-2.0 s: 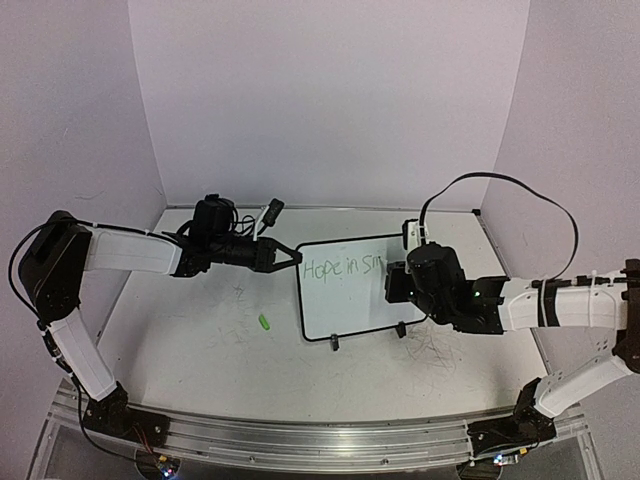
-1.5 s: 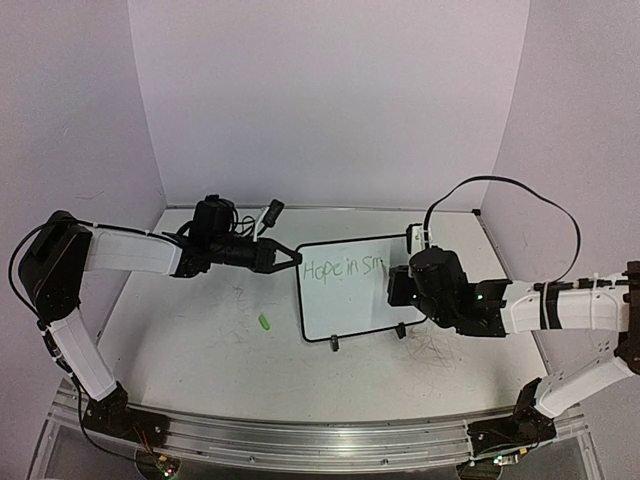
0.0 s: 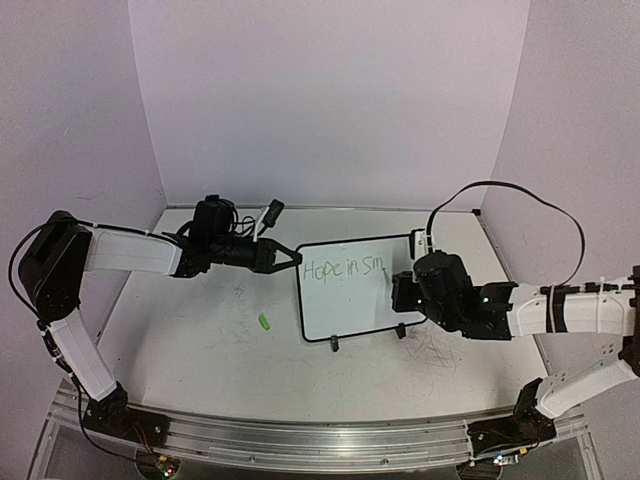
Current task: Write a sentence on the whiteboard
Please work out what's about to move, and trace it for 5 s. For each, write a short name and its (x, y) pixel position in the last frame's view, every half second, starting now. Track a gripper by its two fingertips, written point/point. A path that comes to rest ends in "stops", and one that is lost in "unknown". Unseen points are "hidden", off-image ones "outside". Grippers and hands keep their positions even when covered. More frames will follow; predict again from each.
green marker: (394, 277) (399, 269) (399, 268) (397, 268) (396, 269) (397, 273) (398, 272) (398, 266) (400, 272) (405, 268) (403, 260)
robot's right gripper: (395, 278)/(399, 278) (403, 267)/(406, 266) (400, 269)/(403, 269) (399, 268)/(402, 268) (396, 270)/(400, 270) (398, 274)/(401, 273) (400, 274)/(403, 274) (400, 266)/(403, 266) (401, 272)/(404, 272) (407, 269)/(410, 269) (403, 260)/(406, 260)

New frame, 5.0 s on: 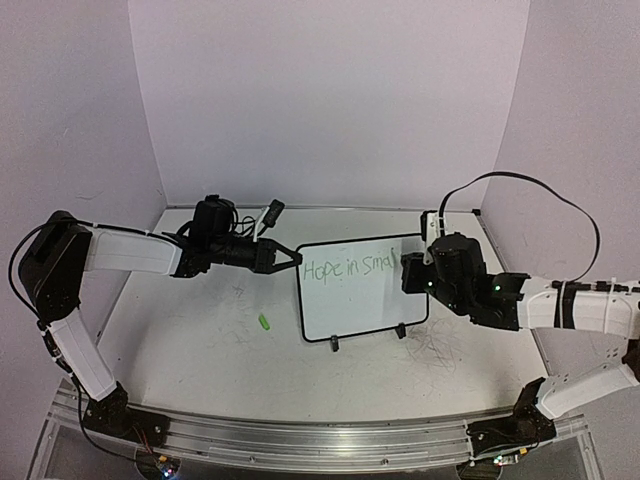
green marker: (403, 259) (402, 261) (403, 266) (407, 274) (409, 259) (409, 257) (410, 265) (413, 271) (412, 273) (384, 286) (332, 311)
robot's right gripper: (404, 259)/(407, 259) (403, 262)/(407, 262) (404, 267)/(408, 267) (409, 274)/(412, 274) (411, 259)/(414, 259) (410, 257)/(413, 257) (410, 263)/(413, 263) (412, 272)/(415, 272) (427, 256)/(430, 256) (373, 300)/(376, 299) (331, 316)/(334, 314)

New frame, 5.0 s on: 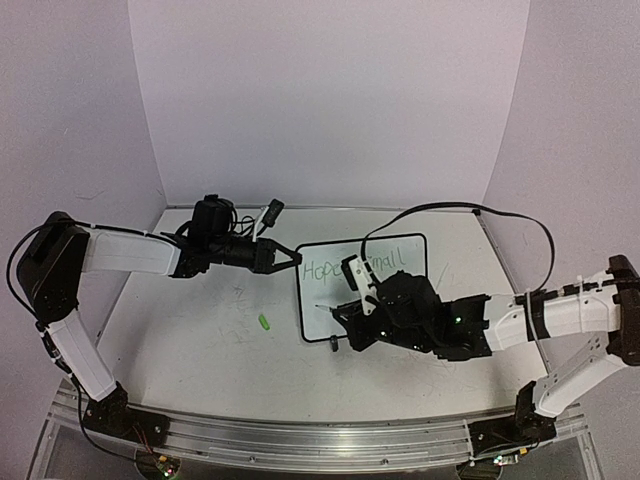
robot's right gripper: (335, 313)/(338, 312) (323, 316)/(326, 315) (326, 311)/(329, 309) (325, 306)/(328, 305) (322, 311)/(325, 310) (328, 317)/(331, 316) (324, 320)/(327, 319) (327, 312)/(330, 311) (332, 300)/(336, 299) (333, 304)/(336, 303) (334, 310)/(338, 309)

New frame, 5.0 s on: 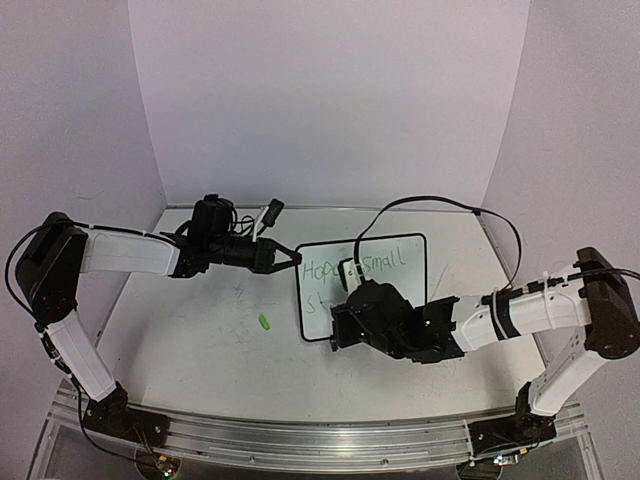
green marker: (333, 310) (336, 315) (331, 310) (335, 308) (338, 306) (337, 307) (339, 306) (338, 310) (348, 312) (347, 304) (341, 307)
robot's right gripper: (334, 311)/(338, 310) (337, 316)/(340, 315) (333, 312)/(336, 311) (329, 311)/(333, 310) (340, 309)/(343, 308) (338, 309)/(342, 308) (340, 308)/(344, 307) (340, 311)/(343, 310) (350, 313)/(354, 312) (348, 305)/(352, 304) (342, 308)/(346, 307)

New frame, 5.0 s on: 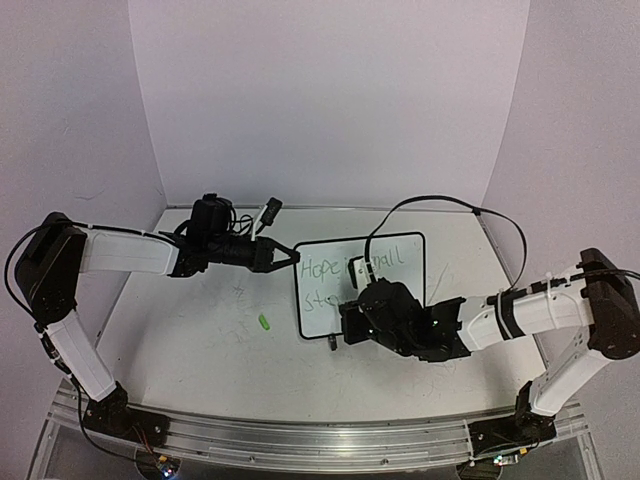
green marker: (341, 307) (343, 322) (353, 296) (354, 297) (356, 299) (352, 303) (349, 307) stops
robot's right gripper: (342, 308)/(346, 307) (345, 322)/(348, 322) (353, 299)/(356, 298) (354, 298)/(357, 298) (356, 301)/(360, 301) (357, 301)/(361, 301) (352, 310)/(355, 309) (348, 310)/(352, 309) (350, 308)/(354, 307) (345, 308)/(348, 307) (342, 308)/(345, 307)

